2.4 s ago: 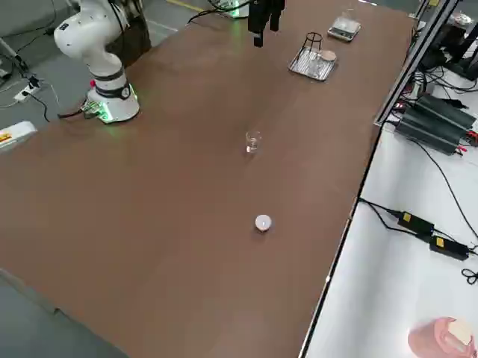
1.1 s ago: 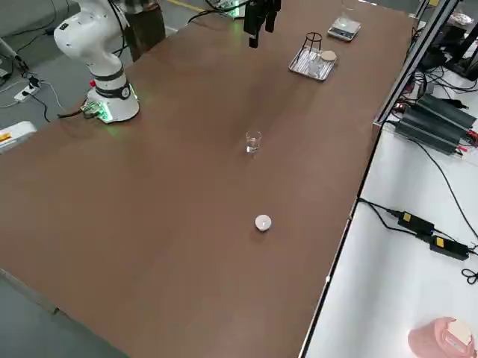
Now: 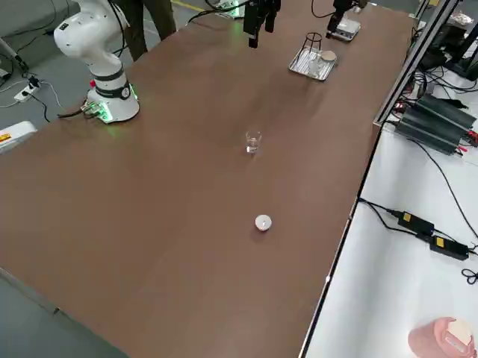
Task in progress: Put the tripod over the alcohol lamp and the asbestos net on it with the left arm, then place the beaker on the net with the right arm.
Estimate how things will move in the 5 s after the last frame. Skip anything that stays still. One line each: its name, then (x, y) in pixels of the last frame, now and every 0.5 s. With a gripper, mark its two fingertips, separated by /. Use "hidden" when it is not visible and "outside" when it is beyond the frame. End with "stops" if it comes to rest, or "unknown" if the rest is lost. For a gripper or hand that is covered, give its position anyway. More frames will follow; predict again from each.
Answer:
glass alcohol lamp: (314, 66) (314, 66) (314, 66) (314, 66) (314, 66) (314, 66) (315, 65) (317, 64) (318, 63) (311, 61) (304, 59)
robot's left gripper: (328, 36)/(332, 31) (320, 51)/(324, 46) (317, 54)/(321, 49) (316, 57)/(320, 53) (316, 59)/(320, 55) (316, 60)/(319, 57) (317, 60)/(319, 57) (318, 59)/(319, 57) (320, 56)/(322, 54) (322, 48)/(323, 46) (310, 48)/(311, 46)

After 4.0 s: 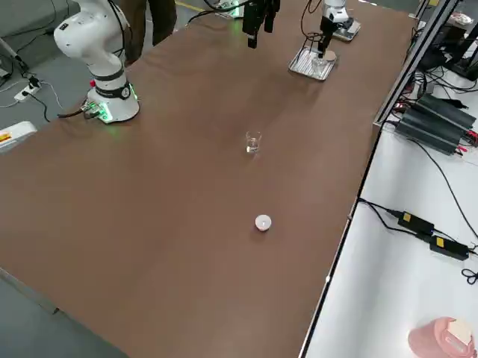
glass alcohol lamp: (318, 63) (311, 61) (304, 59) (296, 59) (282, 69) (280, 77) (278, 84) stops
robot's left gripper: (320, 56)/(322, 54) (322, 48)/(323, 46) (310, 48)/(311, 46) (297, 53)/(298, 51) (284, 63)/(286, 60) (280, 73)/(281, 71) (280, 78)/(281, 75) (281, 77)/(285, 71) (296, 56)/(298, 50) (314, 35)/(316, 29) (315, 31)/(319, 26)

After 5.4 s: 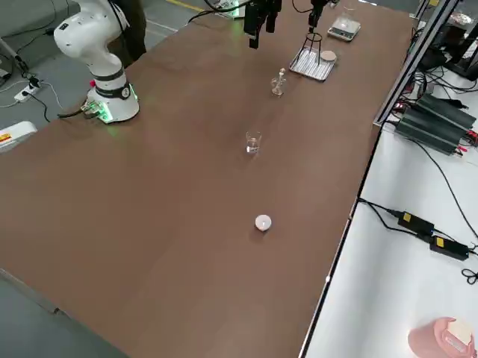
black metal tripod: (310, 48) (310, 48) (310, 48) (309, 48) (308, 48) (307, 49) (308, 50) (309, 49) (310, 47) (305, 49) (300, 52)
robot's left gripper: (311, 31)/(314, 26) (310, 29)/(312, 25) (312, 30)/(313, 26) (310, 35)/(311, 32) (310, 35)/(311, 33) (311, 34)/(311, 34) (311, 35)/(312, 33) (310, 37)/(311, 36) (313, 35)/(313, 34) (317, 22)/(317, 21) (308, 39)/(308, 38)
robot's right gripper: (254, 46)/(269, 32) (252, 48)/(268, 34) (251, 48)/(267, 34) (246, 46)/(262, 32) (246, 46)/(262, 32) (247, 47)/(264, 33) stops

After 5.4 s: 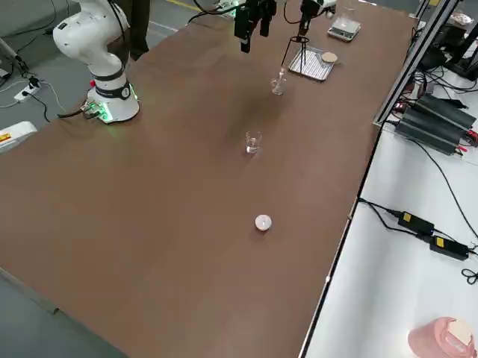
black metal tripod: (296, 54) (285, 56) (282, 65) (278, 74) (278, 76) (279, 77) (279, 77) hidden hidden hidden (279, 78)
robot's left gripper: (298, 40)/(298, 39) (287, 43)/(287, 42) (282, 55)/(282, 54) (282, 60)/(282, 59) (279, 64)/(279, 63) (280, 63)/(280, 62) (281, 63)/(281, 62) (281, 64)/(281, 61) (282, 65)/(281, 61) (285, 64)/(284, 55) (293, 52)/(292, 43)
robot's right gripper: (246, 50)/(263, 36) (246, 50)/(263, 36) (246, 50)/(264, 35) (246, 51)/(264, 35) (246, 50)/(264, 35) (251, 50)/(260, 33) (253, 60)/(254, 39) (267, 91)/(256, 67) (280, 109)/(259, 90) (292, 120)/(268, 106) (284, 129)/(260, 118)

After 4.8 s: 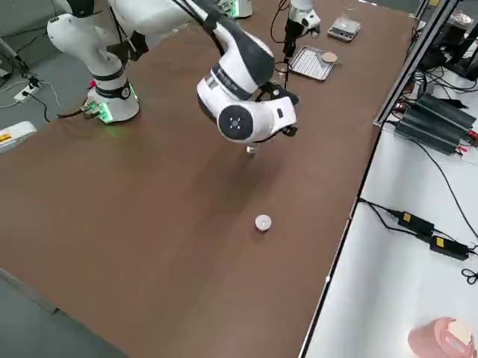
robot's left gripper: (286, 61)/(285, 52) (317, 36)/(316, 29) (347, 18)/(347, 15) (351, 28)/(353, 27) (350, 30)/(353, 32) (342, 40)/(345, 43) (342, 42)/(344, 46) (339, 45)/(341, 49) (336, 48)/(338, 51) stops
robot's right gripper: (289, 126)/(265, 113) (278, 132)/(255, 122) (267, 142)/(245, 133) (263, 146)/(242, 139) (262, 148)/(242, 140) (257, 156)/(238, 146) (256, 151)/(237, 141) (254, 149)/(236, 139) (256, 145)/(237, 136) stops

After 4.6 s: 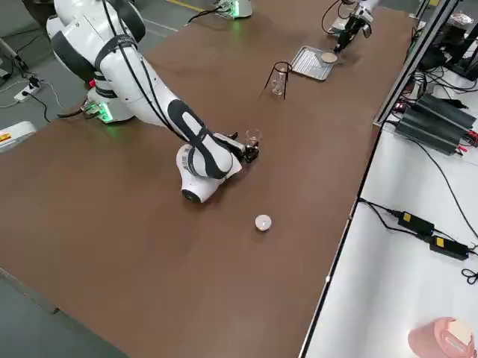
asbestos wire net: (329, 57) (328, 58) (327, 58) (327, 58) (334, 51) (332, 48) (325, 48) (317, 48) (303, 54) (288, 61) (285, 63)
small glass beaker: (253, 140) (253, 140) (253, 140) (253, 140) (254, 139) (260, 135) (268, 128) (276, 122) (280, 119) (283, 116) (289, 105)
robot's left gripper: (336, 50)/(337, 52) (335, 50)/(336, 52) (335, 50)/(335, 51) (335, 49)/(335, 49) (340, 39)/(340, 39) (346, 32)/(346, 33) (344, 27)/(344, 27) (329, 36)/(328, 36) (308, 45)/(308, 45) (299, 51)/(299, 51) (296, 55)/(296, 55)
robot's right gripper: (257, 143)/(238, 135) (259, 144)/(241, 135) (261, 144)/(242, 136) (260, 141)/(249, 136) (261, 140)/(249, 135) (264, 139)/(253, 133) (273, 132)/(261, 126) (283, 124)/(270, 118) (286, 121)/(273, 115) (289, 117)/(276, 111) (295, 107)/(282, 102)

